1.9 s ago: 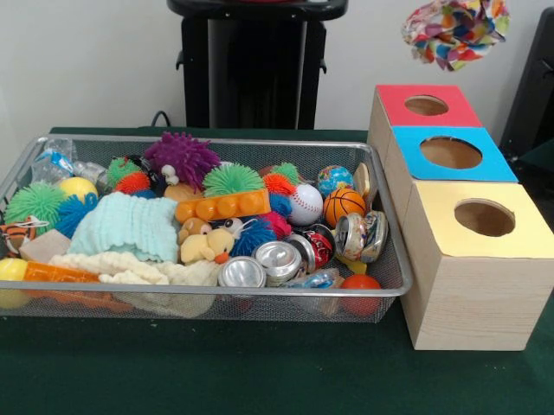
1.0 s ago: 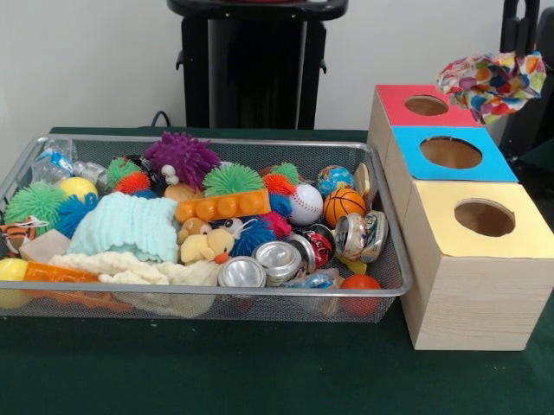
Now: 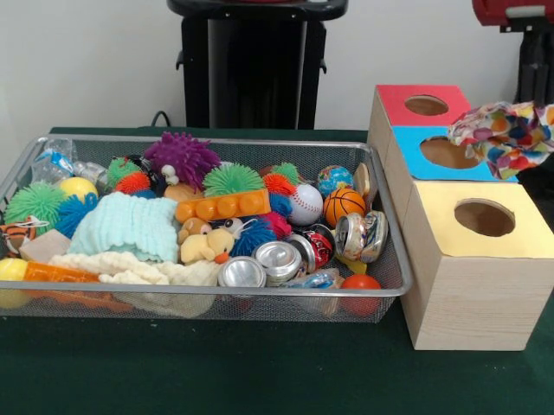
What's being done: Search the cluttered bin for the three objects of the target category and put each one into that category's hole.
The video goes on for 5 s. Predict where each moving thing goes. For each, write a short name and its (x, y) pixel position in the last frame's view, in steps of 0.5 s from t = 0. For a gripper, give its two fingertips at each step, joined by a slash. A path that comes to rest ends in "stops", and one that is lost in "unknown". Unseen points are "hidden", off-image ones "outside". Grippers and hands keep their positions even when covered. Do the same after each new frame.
crumpled colorful polka-dot paper: (506, 137) (467, 183) (446, 201) (446, 197) (449, 188) (455, 185) (467, 190) (478, 201) (481, 203) (479, 203) (469, 203)
gripper: (525, 100)/(525, 100) (484, 145)/(484, 145) (462, 180)/(462, 180) (460, 175)/(460, 175) (468, 175)/(468, 175) (474, 194)/(474, 194) (495, 194)/(495, 194) (504, 221)/(504, 221) (511, 232)/(511, 232) (509, 232)/(509, 232) (496, 225)/(496, 225)

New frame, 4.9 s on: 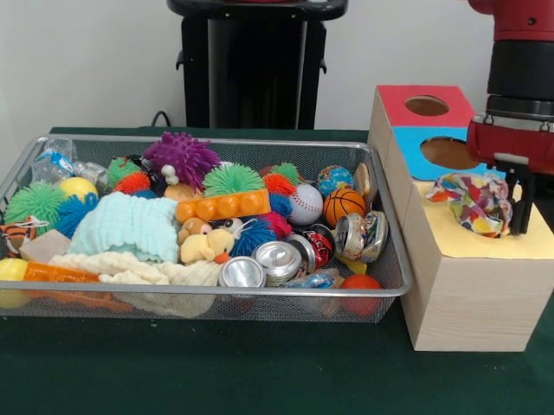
crumpled colorful polka-dot paper: (474, 202) (451, 205) (450, 204) (452, 207) (454, 212) (455, 217) (456, 218) (459, 217) (471, 214) (481, 210) (477, 210)
gripper: (502, 227)/(502, 227) (464, 222)/(464, 222) (462, 222)/(462, 222) (460, 234)/(460, 234) (459, 259)/(459, 259) (461, 269)/(461, 269) (460, 269)/(460, 269) (459, 270)/(459, 270) (470, 267)/(470, 267) (475, 254)/(475, 254) (471, 256)/(471, 256)

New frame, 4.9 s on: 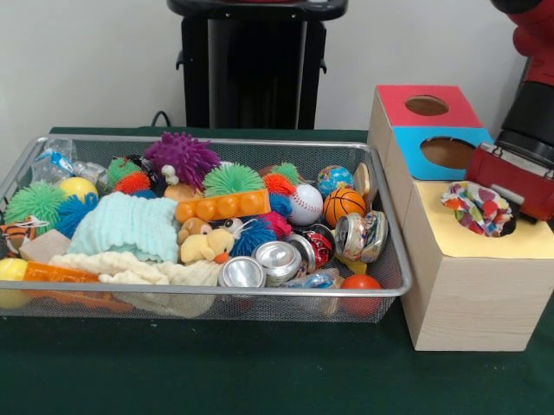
crumpled colorful polka-dot paper: (479, 209) (469, 211) (467, 211) (466, 211) (467, 210) (462, 212) (464, 211) (465, 206) (465, 202) (463, 201) (454, 197)
gripper: (474, 255)/(474, 255) (472, 263)/(448, 251) (472, 263)/(447, 249) (471, 263)/(446, 249) (461, 259)/(453, 255) (454, 261)/(454, 261) (460, 260)/(460, 260) (466, 243)/(466, 243) (469, 232)/(469, 232) (471, 229)/(471, 229) (478, 229)/(459, 220)

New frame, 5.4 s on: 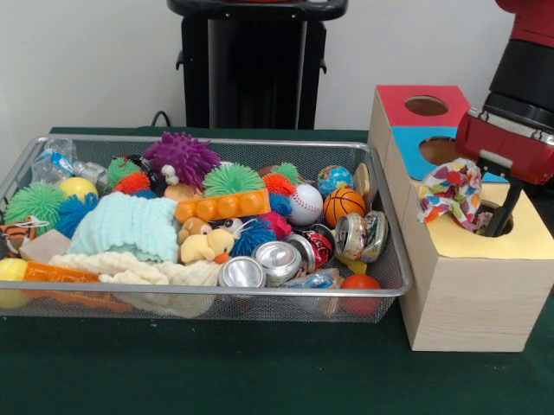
crumpled colorful polka-dot paper: (454, 196) (454, 196) (454, 195) (455, 194) (457, 192) (466, 193) (471, 200) stops
gripper: (478, 229)/(459, 220) (479, 229)/(460, 220) (483, 228)/(460, 217) (483, 227)/(460, 217) (494, 211)/(467, 199) (520, 184)/(482, 172) (525, 179)/(487, 167) (520, 181)/(482, 169) (500, 175)/(500, 175) stops

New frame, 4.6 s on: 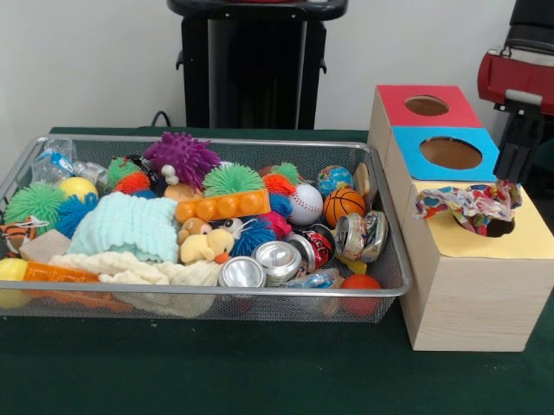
crumpled colorful polka-dot paper: (472, 204) (472, 203) (472, 203) (472, 203) (472, 203) (472, 203) (472, 204) (473, 207) (473, 209) (471, 211) (467, 214)
gripper: (500, 175)/(500, 175) (501, 171)/(501, 171) (501, 171)/(501, 171) (490, 170)/(490, 170) (451, 165)/(451, 165) (436, 179)/(436, 179) (442, 198)/(442, 198) (457, 209)/(457, 209) (461, 219)/(461, 219) (470, 228)/(470, 228) (468, 241)/(468, 241)

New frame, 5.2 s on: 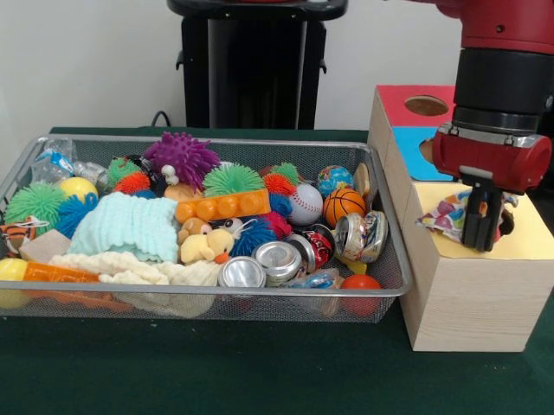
crumpled colorful polka-dot paper: (465, 215) (467, 217) (465, 215) (460, 209) (457, 202) (459, 202) (471, 209) (473, 211) stops
gripper: (468, 244)/(468, 244) (473, 250)/(473, 250) (474, 248)/(474, 248) (468, 236)/(468, 236) (461, 224)/(461, 224) (468, 226)/(468, 226) (476, 237)/(476, 237) (479, 238)/(479, 238) (483, 243)/(483, 243) stops

